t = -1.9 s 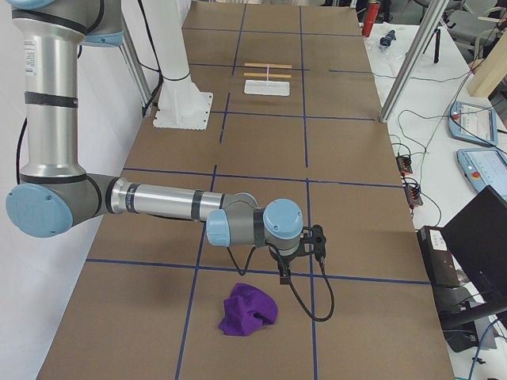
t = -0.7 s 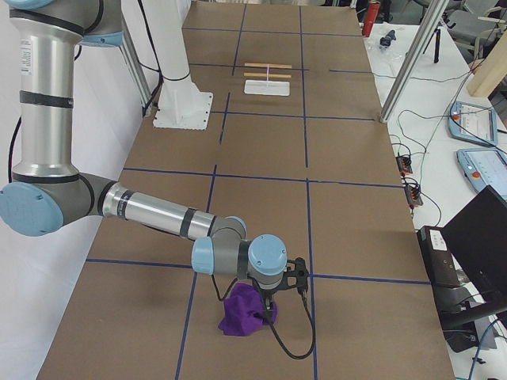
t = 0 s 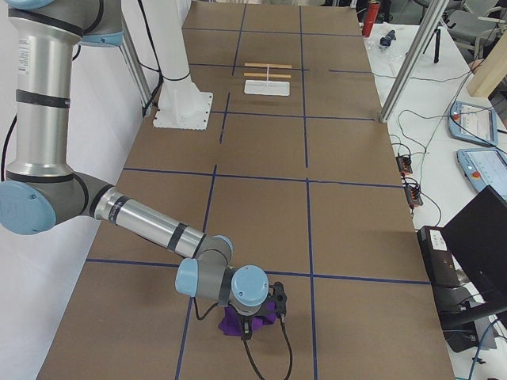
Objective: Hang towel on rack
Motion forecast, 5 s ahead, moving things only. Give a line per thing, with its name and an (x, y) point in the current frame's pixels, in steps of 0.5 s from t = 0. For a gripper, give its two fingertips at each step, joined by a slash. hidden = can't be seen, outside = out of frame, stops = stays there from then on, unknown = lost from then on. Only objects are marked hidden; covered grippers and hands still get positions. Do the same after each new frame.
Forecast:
purple towel: (248, 310) (248, 310) (248, 310) (254, 307) (266, 303) (280, 295) (311, 237) (322, 173) (315, 131) (297, 103) (282, 81)
robot's left gripper: outside/(286, 0) outside outside outside outside outside outside outside (317, 0)/(313, 4) (315, 24)/(313, 23) (304, 45)/(302, 39)
robot's right gripper: (244, 297)/(245, 328) (259, 300)/(262, 331) (248, 309)/(250, 339) (239, 308)/(241, 338) (246, 316)/(247, 325) (272, 296)/(273, 298) (312, 231)/(313, 232) (324, 162)/(325, 163) (312, 120)/(313, 121) (288, 93)/(289, 94) (274, 73)/(275, 74)

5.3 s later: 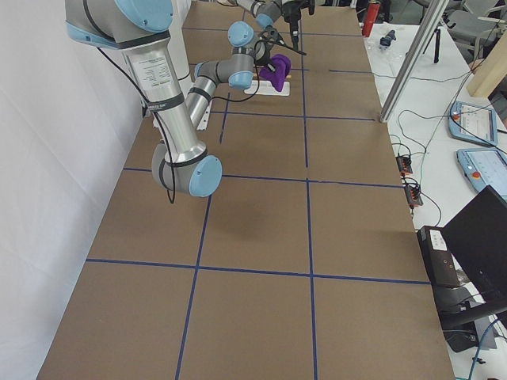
purple towel: (276, 72) (276, 72) (276, 72) (275, 72) (275, 74) (274, 75) (276, 73) (277, 70) (272, 70) (267, 70) (261, 73)
robot's left gripper: (296, 50)/(296, 43) (283, 58)/(284, 49) (278, 60)/(279, 52) (277, 59)/(278, 56) (277, 57)/(277, 56) (278, 56)/(278, 55) (278, 54)/(278, 53) (290, 45)/(290, 44) (289, 47)/(289, 46) (276, 46)/(276, 46) (263, 57)/(263, 57)
robot's right gripper: (271, 68)/(272, 69) (271, 66)/(272, 67) (271, 66)/(272, 67) (271, 66)/(272, 67) (270, 68)/(272, 69) (265, 68)/(273, 78) (273, 93)/(282, 110) (294, 117)/(302, 135) (306, 145)/(315, 163) (299, 187)/(310, 208) (284, 210)/(294, 234)

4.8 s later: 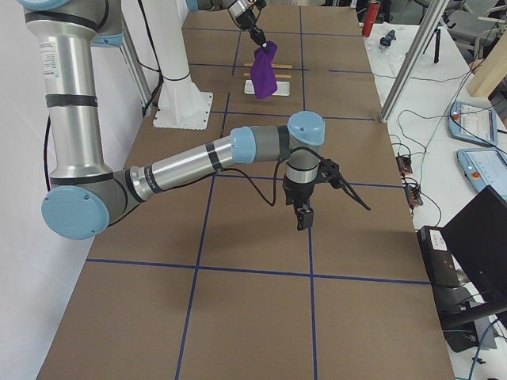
robot's left gripper: (267, 53)/(267, 53) (262, 59)/(262, 59) (270, 54)/(270, 54) (277, 55)/(278, 55) (277, 57)/(279, 57) (273, 46)/(280, 52) (264, 44)/(272, 54) (268, 36)/(273, 46) (286, 21)/(287, 31) (298, 2)/(296, 12) outside
robot's right gripper: (289, 206)/(300, 229) (283, 210)/(293, 234) (285, 205)/(296, 229) (288, 200)/(299, 224) (290, 198)/(302, 221) (291, 195)/(303, 218) (290, 197)/(302, 220) (289, 198)/(301, 221) (284, 218)/(292, 244) (286, 239)/(291, 268) (284, 248)/(288, 277)

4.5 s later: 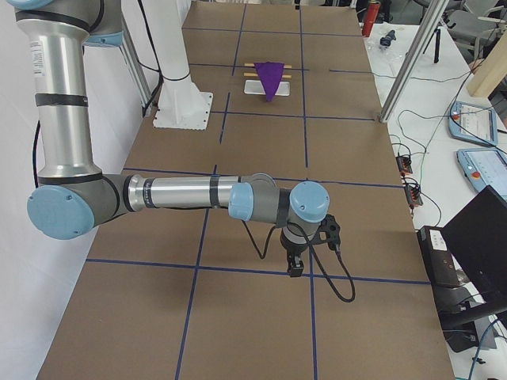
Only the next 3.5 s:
robot's left gripper: (299, 2)/(296, 11) outside outside stops
robot's right gripper: (286, 240)/(291, 269) (283, 248)/(287, 277) (281, 248)/(284, 278) (281, 248)/(284, 278) stops

